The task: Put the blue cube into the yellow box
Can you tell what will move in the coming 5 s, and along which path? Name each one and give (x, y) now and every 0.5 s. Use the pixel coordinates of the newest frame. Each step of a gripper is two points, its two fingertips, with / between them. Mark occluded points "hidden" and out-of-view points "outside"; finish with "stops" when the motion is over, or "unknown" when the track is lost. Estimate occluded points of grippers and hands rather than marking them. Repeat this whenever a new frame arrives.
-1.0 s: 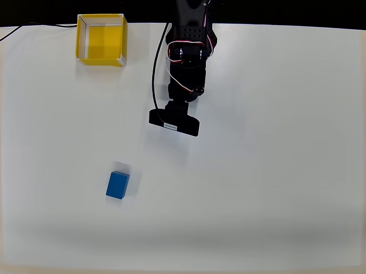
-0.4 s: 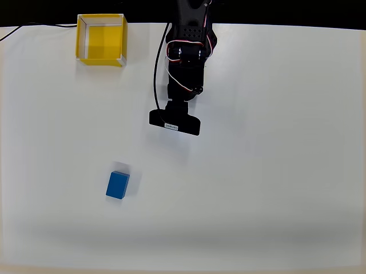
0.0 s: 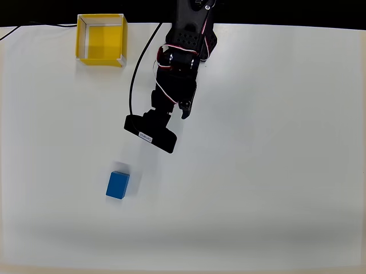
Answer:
blue cube: (118, 185) (118, 185) (118, 185) (118, 185) (120, 167) (121, 148) (108, 91) (103, 43) (100, 34) (101, 38) (102, 43)
gripper: (168, 115)/(179, 118) (118, 151)/(137, 168) (105, 172)/(131, 193) (104, 184)/(131, 201) (107, 185)/(119, 192) (119, 153)/(131, 161) (99, 86)/(107, 99) (97, 36)/(99, 51) (97, 27)/(97, 42) (97, 31)/(97, 50) (107, 30)/(107, 53)

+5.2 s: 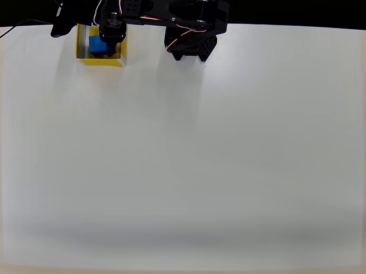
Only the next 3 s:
gripper: (108, 29)/(108, 53) (105, 22)/(107, 47) (105, 52)/(113, 68) (151, 104)/(155, 107) (183, 109)/(183, 109) (186, 103)/(186, 103) (184, 101)/(184, 101)

